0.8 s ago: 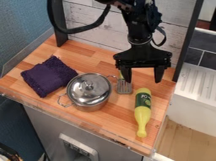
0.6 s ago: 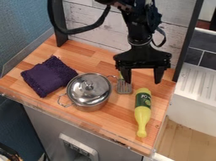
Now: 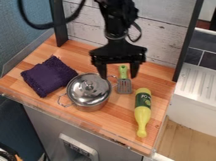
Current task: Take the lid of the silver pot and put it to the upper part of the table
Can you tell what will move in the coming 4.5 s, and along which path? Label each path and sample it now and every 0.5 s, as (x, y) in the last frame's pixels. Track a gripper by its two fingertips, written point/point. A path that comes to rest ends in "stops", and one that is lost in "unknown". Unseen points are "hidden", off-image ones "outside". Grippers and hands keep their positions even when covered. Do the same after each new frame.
silver pot lid: (89, 89) (89, 89) (88, 89) (88, 90) (87, 90) (82, 68) (83, 53) (84, 57) (86, 61) (88, 63)
black robot gripper: (104, 79)/(133, 78) (89, 82)/(117, 81) (80, 84)/(105, 84) (81, 87)/(98, 86) (82, 89)/(91, 88) (78, 66)/(86, 65) (79, 52)/(87, 50) (79, 56)/(87, 55) (82, 60)/(90, 59) (79, 61)/(96, 60)

